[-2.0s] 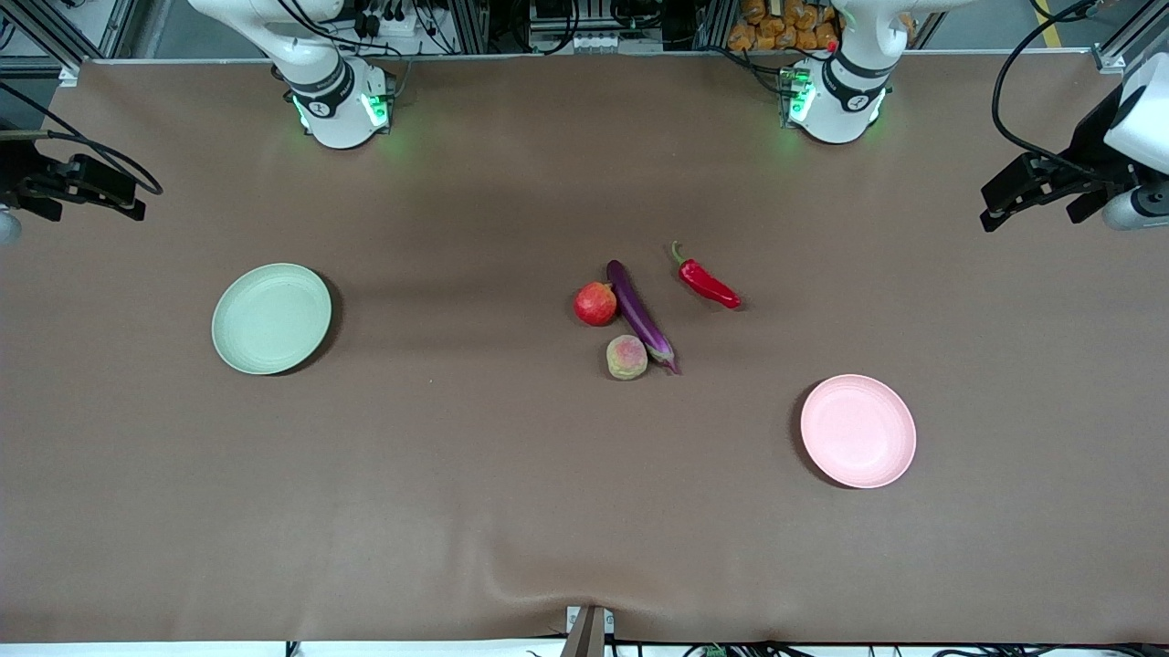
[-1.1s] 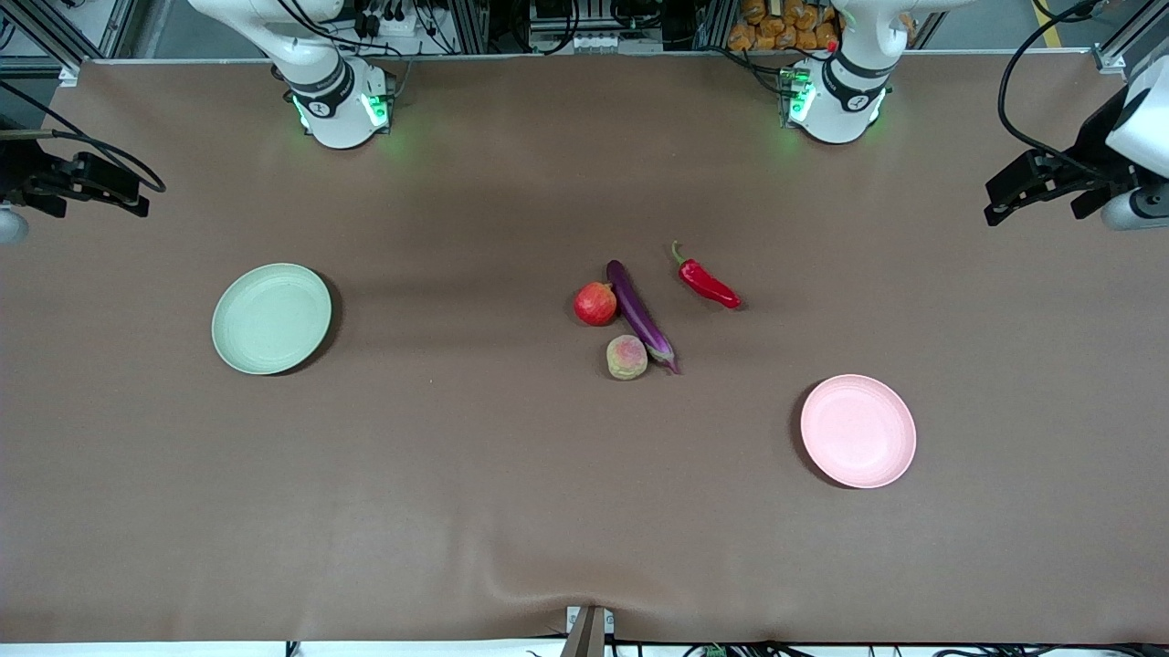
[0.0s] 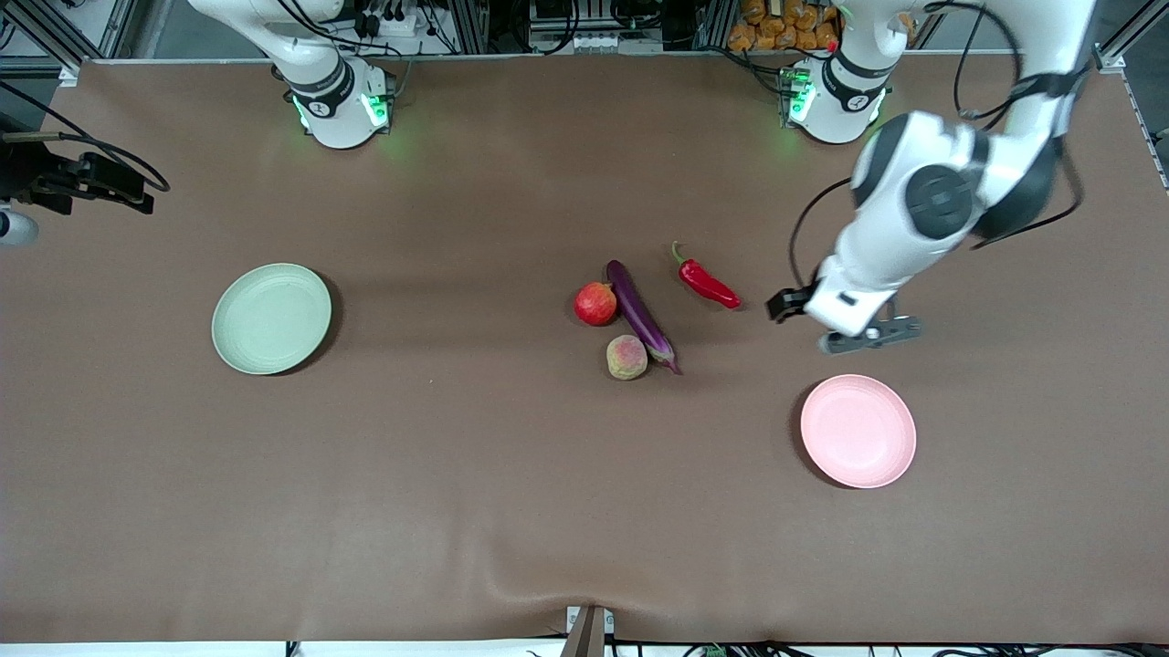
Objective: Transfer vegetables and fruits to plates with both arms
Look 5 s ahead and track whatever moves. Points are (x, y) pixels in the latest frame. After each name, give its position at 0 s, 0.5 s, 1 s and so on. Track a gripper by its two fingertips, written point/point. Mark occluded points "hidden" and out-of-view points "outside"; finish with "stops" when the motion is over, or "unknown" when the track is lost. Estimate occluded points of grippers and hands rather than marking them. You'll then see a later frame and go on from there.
red chili pepper: (707, 279) (707, 279) (707, 279) (707, 279) (710, 303) (772, 361) (866, 421) (886, 438) (895, 435) (888, 424) (883, 427)
robot's left gripper: (777, 318)/(831, 307) (700, 303)/(744, 278) (685, 297)/(720, 269) (682, 295)/(715, 269) (696, 302)/(708, 291) (770, 367)/(786, 357) (859, 427)/(876, 419) (872, 444)/(889, 436) (881, 439)/(897, 431) (879, 423)/(895, 417) (871, 427)/(905, 412)
robot's right gripper: (74, 207)/(149, 206) (74, 207)/(149, 206) (74, 206)/(149, 205) (75, 206)/(150, 205) (76, 206)/(151, 205) (94, 222)/(166, 220) (142, 259)/(207, 256) (241, 280)/(299, 293) (413, 291)/(454, 326) (527, 293)/(558, 331) (570, 290)/(597, 327)

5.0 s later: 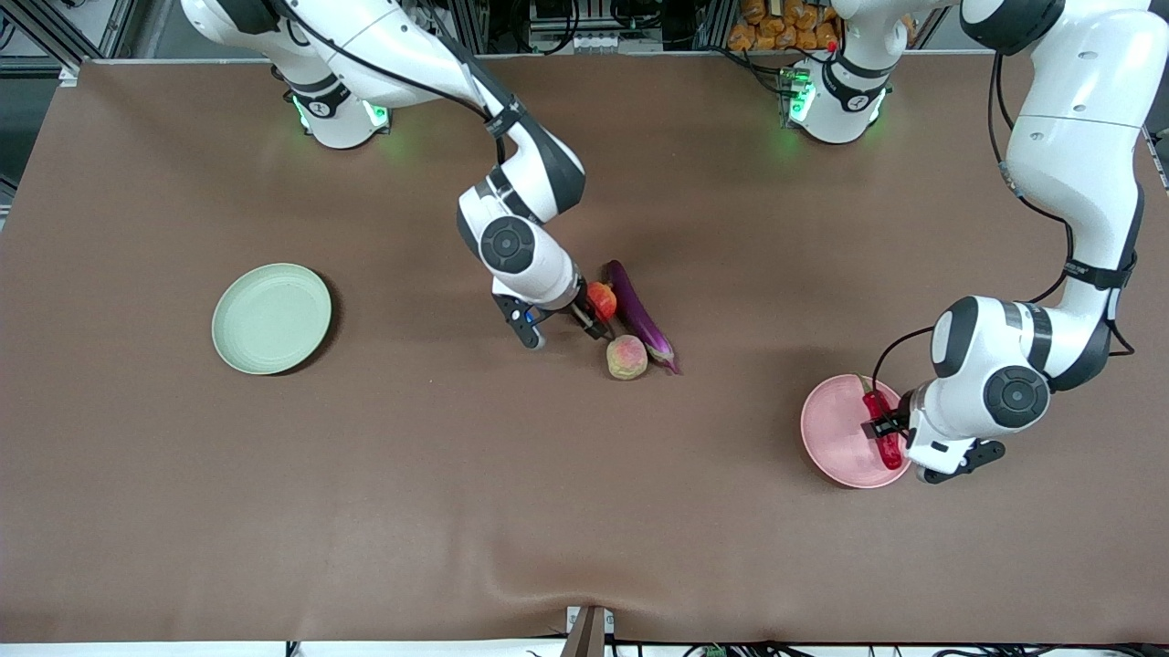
long purple eggplant: (641, 316) (641, 316) (641, 316) (641, 316) (641, 316) (648, 319) (660, 324) (673, 330) (750, 361) (817, 390) (834, 400)
red pomegranate: (595, 303) (595, 303) (572, 305) (414, 319) (302, 320) (269, 311) (266, 303) (263, 295) hidden hidden (263, 294)
robot's left gripper: (871, 428)/(908, 412) (879, 427)/(927, 406) (802, 411)/(846, 385) (710, 375)/(749, 347) (627, 312)/(669, 289) (611, 306)/(650, 285) (616, 303)/(635, 293) (642, 315)/(659, 305) (728, 332)/(747, 324) (800, 368)/(821, 364) (817, 376)/(838, 374)
robot's right gripper: (572, 289)/(599, 326) (580, 282)/(606, 316) (563, 290)/(585, 319) (396, 306)/(429, 333) (270, 317)/(307, 333) (235, 301)/(271, 310) (236, 293)/(272, 302) (241, 284)/(283, 298) (353, 291)/(389, 322) (474, 321)/(500, 364) (569, 345)/(589, 386)

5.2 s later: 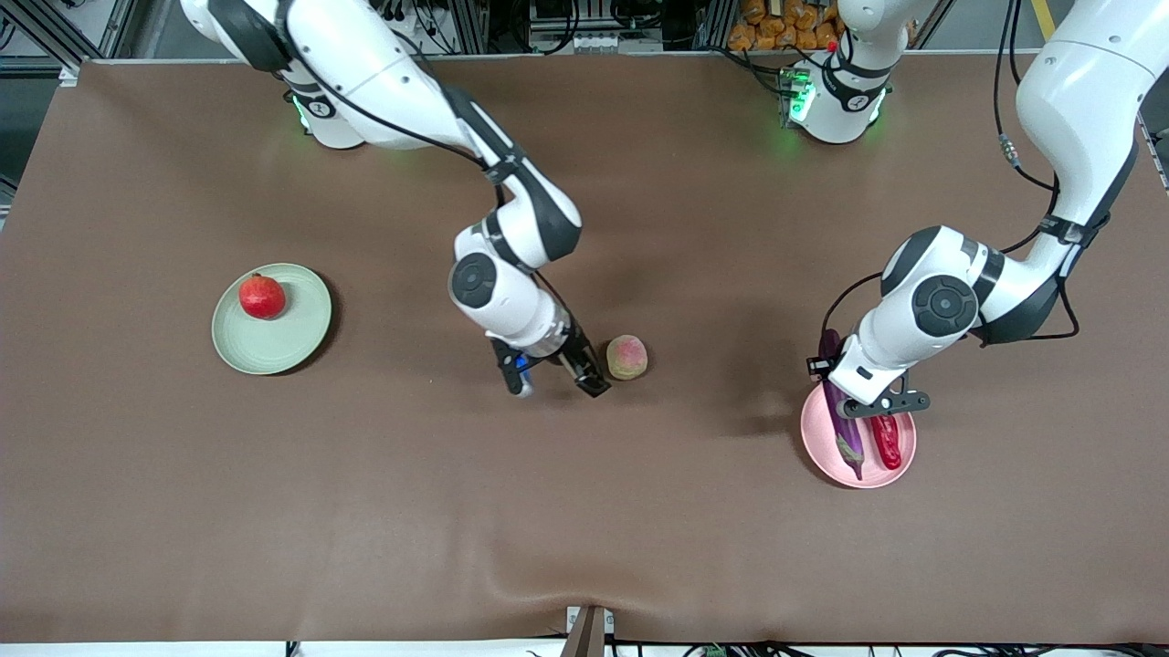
long purple eggplant: (840, 403) (842, 410) (850, 415) (858, 419) (857, 426) (855, 432) (847, 431) stops
pink-green peach: (626, 358) (626, 358) (599, 364) (571, 372) (427, 352) (303, 338) (287, 328) stops
robot's left gripper: (819, 378)/(839, 376) (820, 384)/(840, 382) (829, 392)/(849, 388) (835, 396)/(856, 392) (836, 403)/(855, 399) (834, 409)/(854, 405) (825, 413)/(873, 403) (829, 416)/(877, 406) (845, 417)/(897, 406) (933, 382)/(1000, 365) (1027, 359)/(1101, 343)
robot's right gripper: (586, 347)/(605, 387) (619, 334)/(639, 372) (623, 339)/(640, 368) (574, 354)/(592, 387) (404, 328)/(438, 356) (281, 328)/(317, 342) (267, 315)/(300, 324) (262, 312)/(304, 323) (213, 326)/(262, 334) (160, 301)/(222, 298) (114, 241)/(188, 236)

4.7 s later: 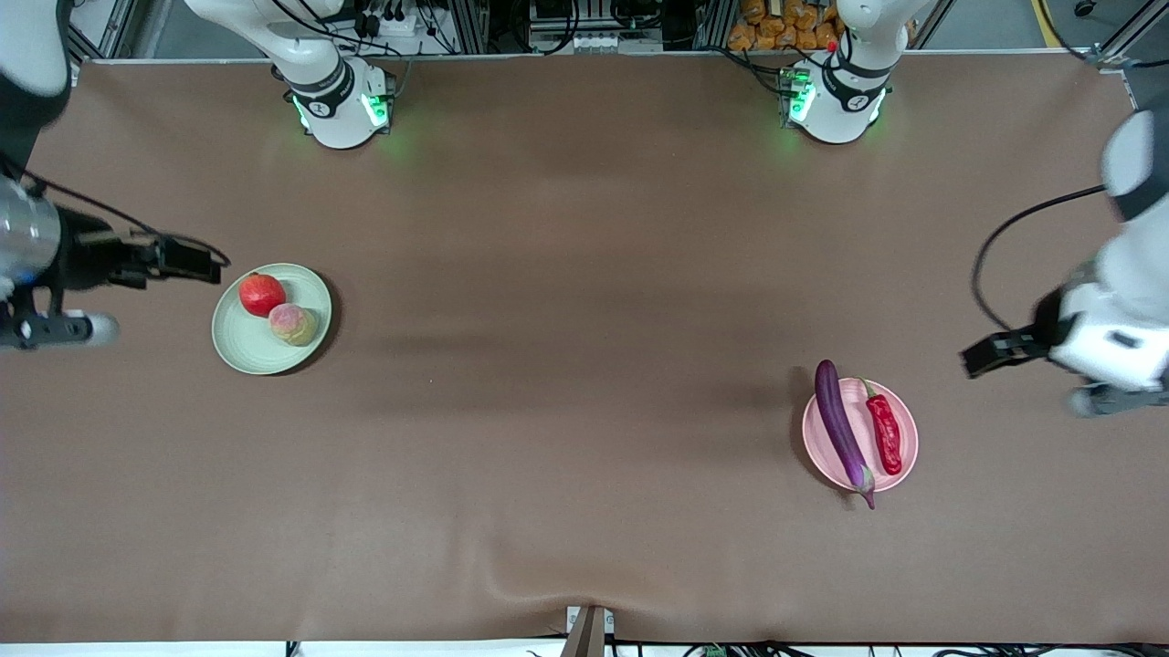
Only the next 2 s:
robot's left gripper: (969, 372)/(1038, 355) (1023, 348)/(1099, 335) (1029, 298)/(1107, 288) (996, 230)/(1069, 221) (970, 196)/(1041, 189)
robot's right gripper: (149, 282)/(217, 277) (104, 220)/(178, 216) (58, 212)/(135, 203) (49, 208)/(128, 198) (47, 203)/(125, 192)

